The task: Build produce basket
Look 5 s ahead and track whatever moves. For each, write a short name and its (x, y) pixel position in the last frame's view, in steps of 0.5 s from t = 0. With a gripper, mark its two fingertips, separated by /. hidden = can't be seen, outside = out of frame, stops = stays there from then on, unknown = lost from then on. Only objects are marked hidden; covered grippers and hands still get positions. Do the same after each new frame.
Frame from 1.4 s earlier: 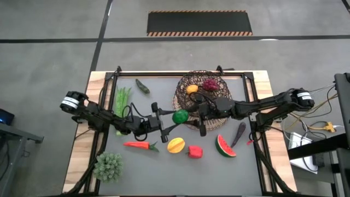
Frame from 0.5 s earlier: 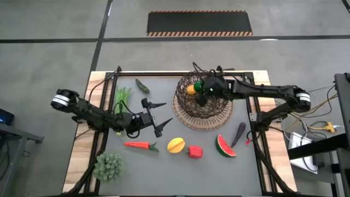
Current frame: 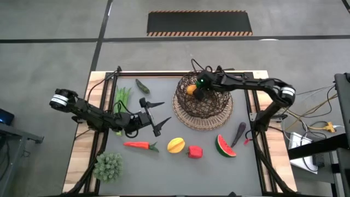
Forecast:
robot's left gripper: (165, 103)/(171, 117) (164, 104)/(170, 117) (164, 104)/(170, 117) (164, 103)/(170, 116) (161, 99)/(169, 110) (161, 89)/(165, 102) (140, 80)/(141, 90) (144, 84)/(142, 93) (146, 83)/(144, 91) (146, 87)/(146, 90) (148, 85)/(148, 86)
robot's right gripper: (199, 86)/(204, 82) (197, 87)/(203, 82) (197, 86)/(204, 80) (198, 86)/(204, 80) (200, 113)/(202, 105) (202, 130)/(202, 122) (204, 136)/(203, 128) (204, 137)/(203, 128) (204, 137)/(203, 128) (204, 137)/(203, 128) (202, 133)/(202, 124)

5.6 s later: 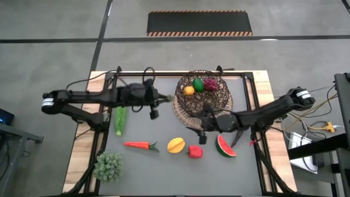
dark green cucumber: (169, 99) (177, 111) (183, 111) (183, 111) (184, 111) (191, 96) (188, 88) (187, 90) (185, 93) (185, 95) (185, 96)
robot's left gripper: (167, 97)/(167, 98) (175, 110)/(175, 111) (181, 111)/(181, 112) (181, 110)/(181, 112) (179, 106)/(180, 114) (170, 100)/(171, 110) (163, 99)/(164, 108) (158, 98)/(160, 108) (158, 98)/(159, 107) (158, 98)/(160, 108) (165, 109)/(166, 117)
robot's right gripper: (186, 125)/(187, 116) (181, 118)/(184, 109) (182, 116)/(184, 108) (183, 113)/(183, 112) (184, 111)/(184, 110) (192, 97)/(193, 96) (188, 89)/(188, 88) (184, 91)/(185, 90) (185, 94)/(186, 91) (185, 93)/(187, 89) (193, 97)/(194, 92)

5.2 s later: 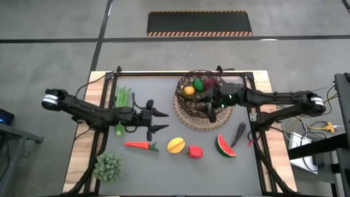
yellow starfruit: (176, 145) (176, 145) (176, 145) (176, 145) (177, 145) (180, 143) (185, 140) (186, 140) (185, 135) (186, 134) (187, 132)
robot's left gripper: (169, 116)/(169, 125) (174, 128)/(174, 140) (176, 137)/(175, 148) (176, 140)/(176, 151) (176, 141)/(176, 149) (176, 142)/(176, 143) (183, 140)/(183, 141) (182, 140)/(182, 141) (181, 134)/(181, 135) (183, 132)/(183, 133) (183, 132)/(183, 134)
robot's right gripper: (194, 108)/(195, 101) (198, 124)/(198, 117) (199, 127)/(199, 120) (200, 130)/(200, 123) (201, 130)/(201, 123) (201, 130)/(201, 123) (199, 134)/(199, 127) (200, 137)/(199, 128) (197, 141)/(196, 127) (191, 139)/(191, 127) (191, 135)/(190, 130)

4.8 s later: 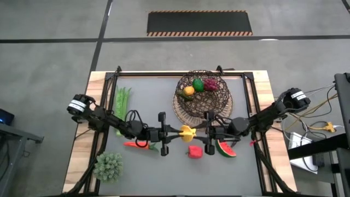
yellow starfruit: (187, 134) (188, 130) (191, 111) (206, 99) (212, 99) (212, 97) (211, 96) hidden (211, 96) stops
robot's left gripper: (183, 133)/(183, 134) (182, 128)/(183, 135) (171, 118)/(173, 127) (163, 114)/(165, 124) (160, 112)/(163, 121) (160, 112)/(163, 121) (160, 112)/(163, 121) (163, 121)/(164, 131) (167, 126)/(167, 136) stops
robot's right gripper: (191, 136)/(191, 129) (191, 131)/(191, 126) (193, 112)/(194, 108) (206, 99)/(208, 95) (209, 97)/(211, 94) (208, 96)/(209, 92) (208, 98)/(210, 90) (204, 103)/(207, 95) (196, 137)/(196, 127) (195, 151)/(195, 139) (198, 158)/(199, 146)

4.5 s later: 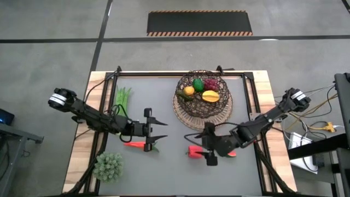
red bell pepper: (195, 152) (195, 152) (195, 152) (190, 146) (188, 136) (188, 134) (188, 135) (188, 134) (188, 133) (190, 129) (192, 122)
robot's left gripper: (168, 126)/(167, 135) (168, 126)/(167, 135) (168, 126)/(167, 135) (168, 126)/(167, 135) (170, 127)/(169, 136) (182, 128)/(181, 142) (187, 129)/(186, 143) (187, 128)/(188, 139) (188, 132)/(188, 134) (188, 131)/(188, 132) (192, 119)/(192, 119)
robot's right gripper: (195, 151)/(195, 139) (198, 158)/(199, 146) (199, 156)/(199, 148) (198, 152)/(198, 145) (191, 141)/(192, 135) (191, 139)/(192, 133) (191, 140)/(192, 133) (191, 138)/(193, 132) (191, 138)/(193, 132) (191, 138)/(194, 128) (198, 132)/(202, 119)

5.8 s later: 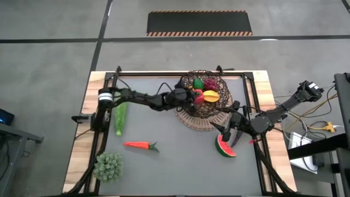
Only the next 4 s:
robot's left gripper: (198, 93)/(198, 93) (196, 91)/(197, 92) (196, 91)/(198, 93) (196, 90)/(199, 94) (196, 88)/(199, 93) (191, 115)/(192, 123) (185, 128)/(185, 136) (183, 128)/(183, 136) (178, 127)/(178, 135)
robot's right gripper: (210, 121)/(215, 109) (211, 121)/(215, 108) (211, 121)/(215, 108) (211, 121)/(215, 108) (210, 121)/(215, 109) (209, 144)/(207, 132) (215, 149)/(222, 141) (218, 153)/(224, 144) (219, 151)/(222, 147)

